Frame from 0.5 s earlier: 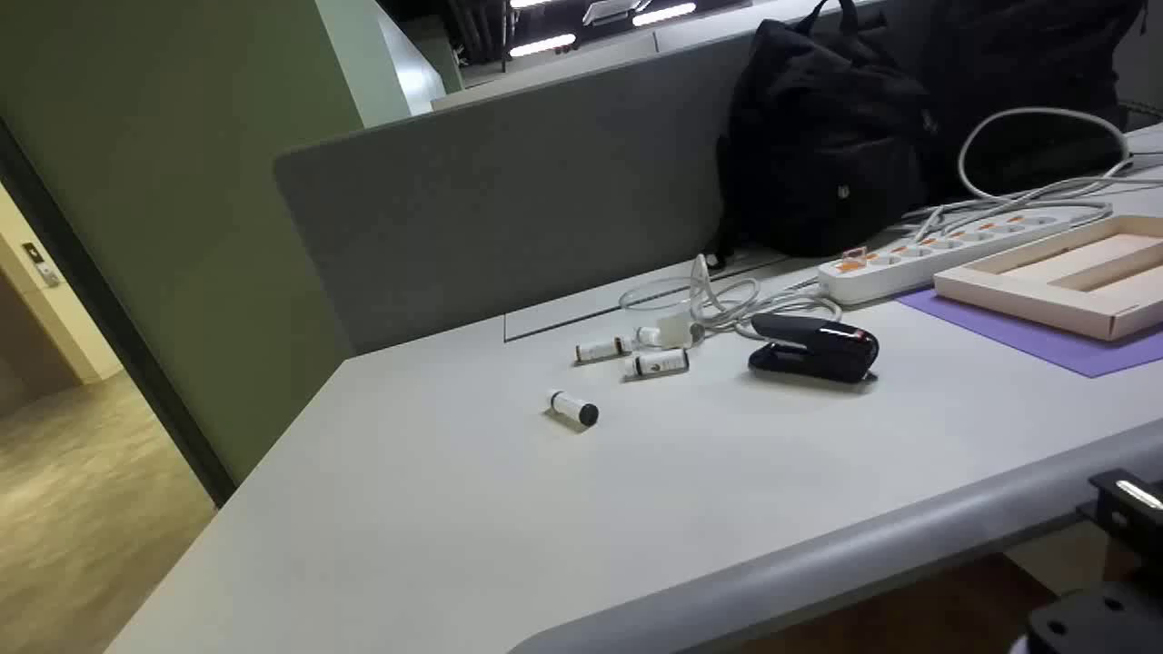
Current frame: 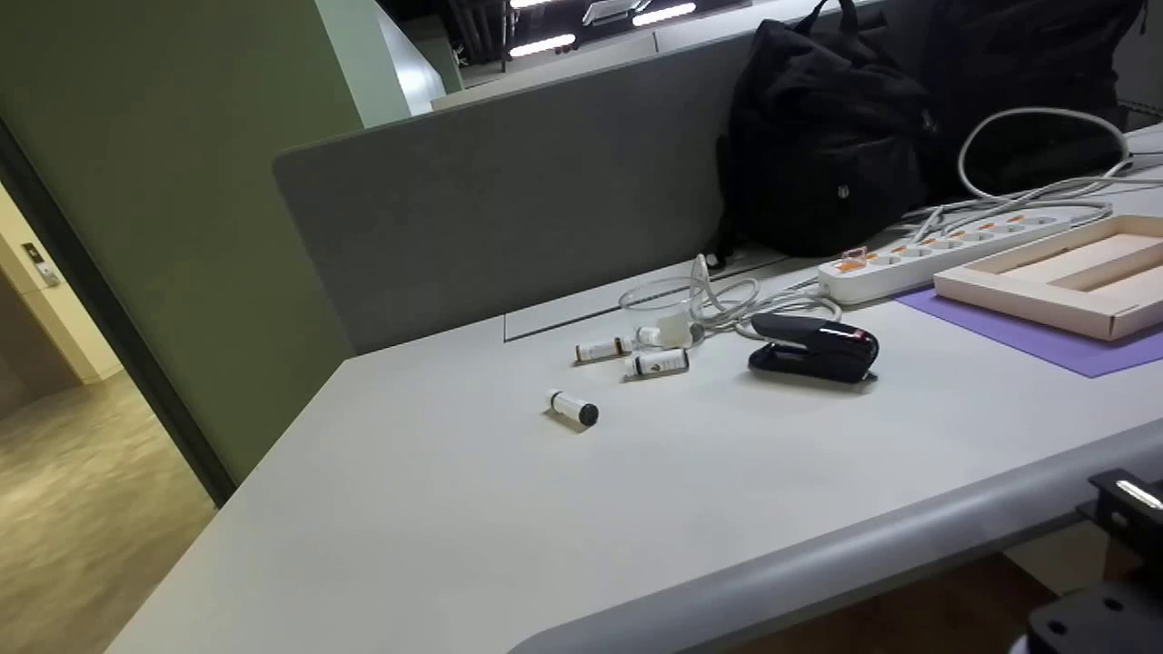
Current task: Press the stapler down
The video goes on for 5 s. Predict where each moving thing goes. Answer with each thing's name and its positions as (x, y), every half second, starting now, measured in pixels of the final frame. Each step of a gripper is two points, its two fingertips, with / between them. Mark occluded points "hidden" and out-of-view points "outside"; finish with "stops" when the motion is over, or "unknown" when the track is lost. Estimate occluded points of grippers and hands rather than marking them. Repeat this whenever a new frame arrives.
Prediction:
robot gripper: outside outside outside (795, 219)/(800, 213) (802, 239)/(805, 227) (805, 254)/(805, 240) (785, 260)/(788, 255) (775, 285)/(779, 283) (782, 305)/(785, 303) (783, 316)/(787, 314) (785, 327)/(788, 325)

